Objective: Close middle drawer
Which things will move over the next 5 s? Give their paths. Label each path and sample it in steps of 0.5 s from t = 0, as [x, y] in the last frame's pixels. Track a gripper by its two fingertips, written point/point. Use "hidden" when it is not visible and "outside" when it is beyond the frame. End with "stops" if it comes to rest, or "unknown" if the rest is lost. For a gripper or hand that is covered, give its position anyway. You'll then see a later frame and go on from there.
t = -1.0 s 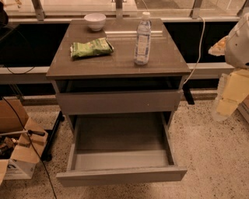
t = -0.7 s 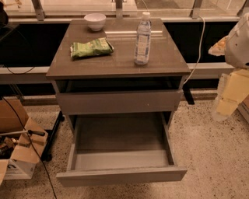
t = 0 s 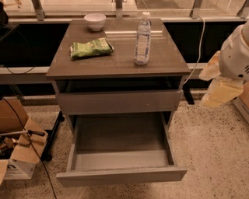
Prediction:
robot gripper: [200, 77]/[202, 105] [192, 100]/[192, 109] [189, 110]/[189, 119] [184, 116]/[184, 124] [170, 136]/[170, 142] [159, 155]/[160, 161] [154, 171]/[155, 176] [153, 172]/[153, 177] [147, 175]/[148, 180] [146, 180]/[146, 184] [144, 178]/[145, 182]

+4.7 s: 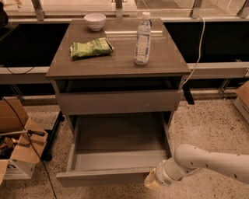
grey wooden drawer: [121, 150] [121, 145] [121, 141] [121, 137] [121, 135] [121, 130] [121, 126] [121, 120] [120, 119] [120, 117] [120, 115]
robot gripper: [145, 182]/[146, 186] [144, 177]/[144, 181] [142, 172]/[143, 176] [140, 167]/[141, 170] [139, 161]/[139, 164] [139, 153]/[139, 156] [139, 145]/[139, 148] [140, 140]/[140, 143] [141, 133]/[141, 136] [141, 130]/[139, 141] [142, 126]/[140, 152]

